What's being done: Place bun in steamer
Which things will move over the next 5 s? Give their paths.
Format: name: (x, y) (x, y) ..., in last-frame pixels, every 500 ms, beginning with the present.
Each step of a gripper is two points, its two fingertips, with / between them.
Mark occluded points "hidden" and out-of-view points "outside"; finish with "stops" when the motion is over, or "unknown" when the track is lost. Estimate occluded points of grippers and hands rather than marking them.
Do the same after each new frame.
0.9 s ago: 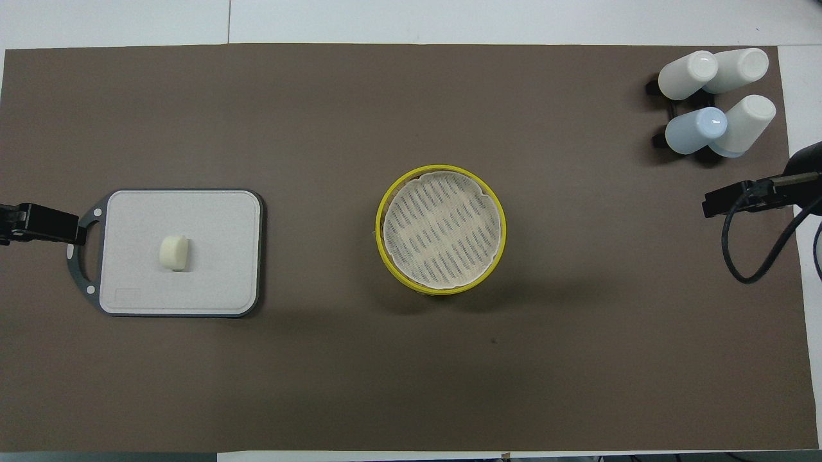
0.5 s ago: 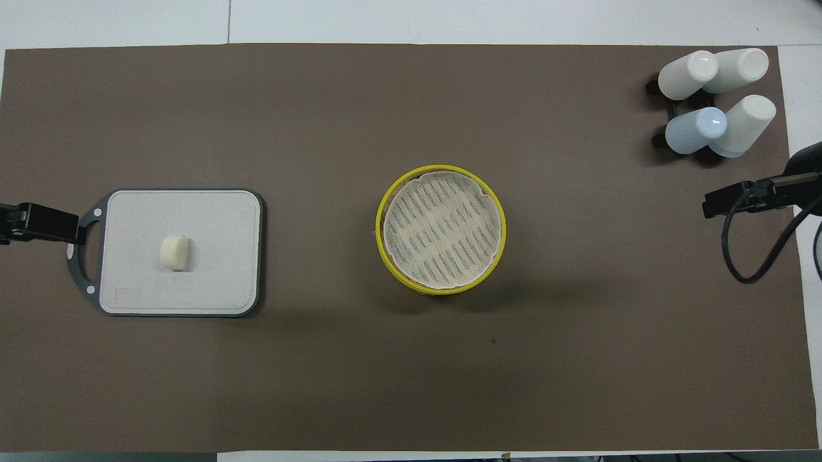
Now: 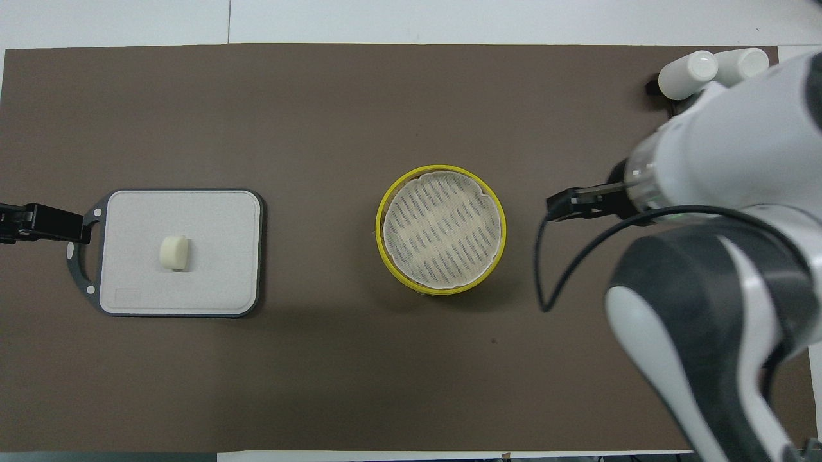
small white bun: (175, 253) (175, 253) (175, 253) (175, 253) (166, 234) (295, 219) hidden hidden (421, 244) (421, 244) hidden
yellow-rimmed steamer lid: (441, 230) (441, 230) (441, 230) (441, 229) hidden (758, 185) (756, 192) (754, 200) (738, 198) (563, 206) (481, 220)
robot's left gripper: (81, 234)/(10, 235) (156, 261)/(104, 258) (187, 255)/(141, 251) (179, 252)/(162, 250) (169, 239)/(156, 239) (286, 197)/(271, 202) (411, 234)/(398, 238) (431, 241)/(409, 249) (412, 227)/(366, 245) (183, 207)/(122, 221) (96, 228)/(30, 231)
robot's right gripper: (618, 208)/(555, 215) (420, 218)/(366, 221) (411, 223)/(361, 225) (391, 233)/(370, 234) (441, 200)/(437, 200) (666, 192)/(662, 194) (706, 216)/(702, 218) (707, 219)/(703, 221) (697, 219)/(693, 221) (500, 215)/(495, 215) (407, 236)/(403, 237)

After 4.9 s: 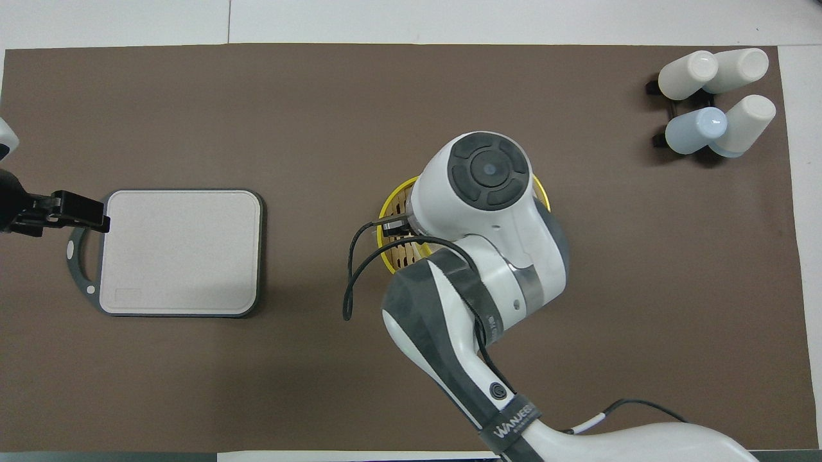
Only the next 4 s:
yellow-rimmed steamer lid: (485, 219) (462, 224) (445, 228) stops
robot's left gripper: (100, 224)/(35, 228) (82, 233)/(11, 235) (75, 232)/(3, 233) stops
robot's right gripper: (415, 229)/(411, 230) (389, 246)/(385, 247) (382, 234)/(377, 234) (377, 232)/(372, 233) (377, 232)/(371, 233) (425, 205)/(378, 206) (677, 190)/(618, 190) (722, 220)/(656, 225) (743, 205)/(675, 207)

